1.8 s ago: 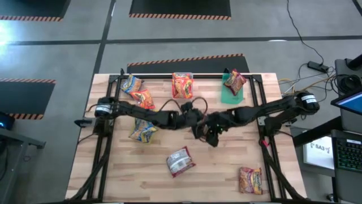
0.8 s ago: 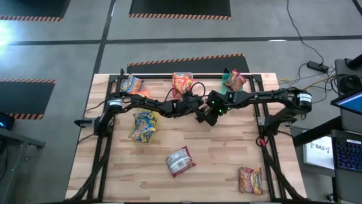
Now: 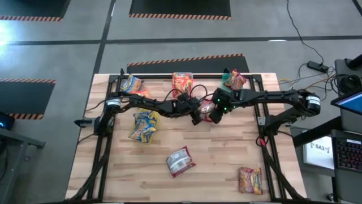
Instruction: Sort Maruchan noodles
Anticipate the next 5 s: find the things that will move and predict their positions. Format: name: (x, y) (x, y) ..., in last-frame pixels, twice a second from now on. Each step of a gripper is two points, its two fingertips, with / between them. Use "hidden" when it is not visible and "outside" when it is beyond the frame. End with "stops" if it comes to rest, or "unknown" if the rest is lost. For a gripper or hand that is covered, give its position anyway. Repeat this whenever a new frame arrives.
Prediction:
robot's left gripper: (197, 105)/(200, 110) (197, 107)/(200, 113) (195, 100)/(198, 105) (198, 104)/(201, 110) (196, 106)/(198, 112) (192, 107)/(194, 113) (191, 107)/(193, 112) (193, 103)/(195, 108) (194, 99)/(196, 104) (196, 105)/(197, 108) (199, 111)/(200, 114)
robot's right gripper: (213, 113)/(215, 110) (212, 107)/(215, 104) (209, 118)/(212, 115) (214, 114)/(217, 111) (215, 117)/(219, 113) (213, 117)/(217, 113) (210, 112)/(214, 109) (210, 110)/(214, 107) (210, 105)/(215, 104) (210, 110)/(215, 109) (210, 108)/(215, 108)

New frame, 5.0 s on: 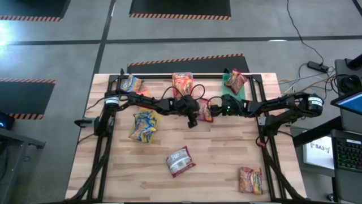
maroon noodle packet: (205, 110) (205, 110) (208, 112) (209, 114) (209, 117) (208, 118) (205, 116) (208, 110) (211, 102) (215, 94) (221, 90)
robot's left gripper: (199, 111)/(200, 114) (197, 105)/(198, 108) (197, 107)/(198, 109) (202, 111)/(203, 114) (202, 113)/(203, 116) (202, 113)/(203, 115) (205, 110)/(206, 113) (208, 107)/(209, 110) (211, 97)/(212, 100) (215, 90)/(215, 93) (221, 88)/(222, 91)
robot's right gripper: (210, 108)/(215, 108) (210, 108)/(215, 108) (209, 108)/(214, 108) (208, 111)/(213, 110) (207, 115)/(212, 114) (208, 116)/(211, 115) (207, 116)/(210, 115) (209, 112)/(212, 111) (213, 102)/(217, 101) (216, 95)/(220, 93) (222, 92)/(227, 89)

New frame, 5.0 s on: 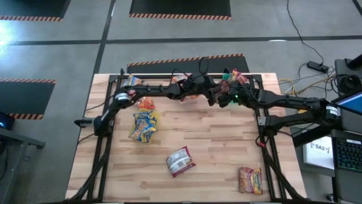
maroon noodle packet: (221, 90) hidden hidden hidden hidden (229, 88) stops
robot's left gripper: (221, 88)/(222, 91) (233, 86)/(234, 89) (233, 84)/(234, 86) (231, 85)/(232, 87) (226, 81)/(228, 85) (225, 79)/(227, 84) (208, 87)/(209, 92) (194, 93)/(196, 99) (188, 116)/(190, 122) (183, 128)/(185, 134) (184, 132)/(186, 138)
robot's right gripper: (222, 92)/(227, 89) (234, 89)/(239, 86) (236, 85)/(242, 83) (235, 83)/(241, 81) (236, 82)/(241, 80) (231, 86)/(237, 83) (227, 92)/(232, 89) (220, 103)/(225, 99) (216, 134)/(219, 130) (231, 167)/(235, 163) (248, 177)/(251, 172)

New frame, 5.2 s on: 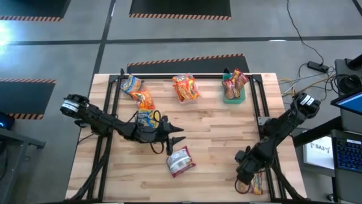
maroon and yellow noodle packet: (251, 180) (251, 178) (251, 178) (252, 180) (236, 170) (229, 163) (225, 159) (225, 159) (225, 159) (225, 159) (223, 152)
robot's left gripper: (184, 131)/(186, 137) (184, 130)/(185, 136) (184, 130)/(185, 136) (183, 130)/(185, 137) (183, 130)/(185, 137) (183, 131)/(184, 137) (185, 141)/(186, 147) (198, 139)/(200, 146) (203, 138)/(205, 144) (207, 134)/(209, 140) (212, 140)/(213, 145)
robot's right gripper: (249, 177)/(252, 172) (249, 174)/(252, 169) (247, 182)/(250, 177) (259, 189)/(262, 183) (244, 180)/(248, 175) (230, 163)/(234, 158) (227, 172)/(232, 168) (230, 174)/(236, 172) (230, 180)/(236, 179) (231, 175)/(237, 174) (226, 165)/(232, 163)

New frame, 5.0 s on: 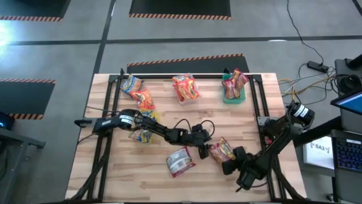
maroon and yellow noodle packet: (223, 152) (224, 151) (225, 152) (224, 152) (220, 154) (219, 157) (217, 158) (216, 159) (218, 158) stops
robot's left gripper: (211, 140)/(213, 145) (211, 142)/(212, 148) (211, 142)/(212, 148) (208, 143)/(210, 149) (207, 156)/(208, 163) (208, 164)/(208, 170) (210, 169)/(210, 176) (206, 172)/(206, 178) (210, 162)/(210, 168) (210, 160)/(210, 166) (209, 155)/(210, 161)
robot's right gripper: (226, 164)/(232, 162) (230, 158)/(235, 155) (239, 155)/(245, 152) (233, 152)/(240, 147) (225, 151)/(230, 146) (222, 153)/(227, 148) (219, 153)/(223, 148) (214, 150)/(218, 145) (216, 155)/(219, 150) (216, 156)/(219, 152) (223, 157)/(227, 154)

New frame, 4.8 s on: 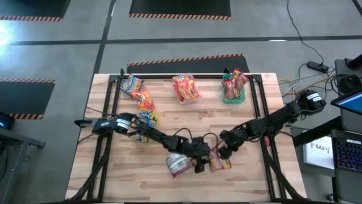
maroon and yellow noodle packet: (219, 158) (219, 158) (219, 160) (218, 164) (217, 165) (218, 163) (218, 158) (214, 142) (225, 105) (231, 83) (232, 84)
robot's left gripper: (210, 155)/(210, 161) (209, 156)/(209, 162) (210, 161)/(210, 166) (210, 161)/(210, 167) (209, 161)/(209, 167) (210, 157)/(211, 163) (210, 150)/(211, 156) (199, 128)/(202, 134) (197, 123)/(199, 128) (196, 121)/(199, 126) (196, 119)/(199, 125)
robot's right gripper: (221, 158)/(225, 154) (221, 156)/(226, 153) (227, 156)/(232, 152) (219, 165)/(223, 161) (217, 165)/(221, 161) (220, 164)/(221, 162) (220, 160)/(221, 158) (218, 144)/(219, 142) (217, 104)/(219, 103) (231, 87)/(234, 85) (238, 84)/(241, 82)

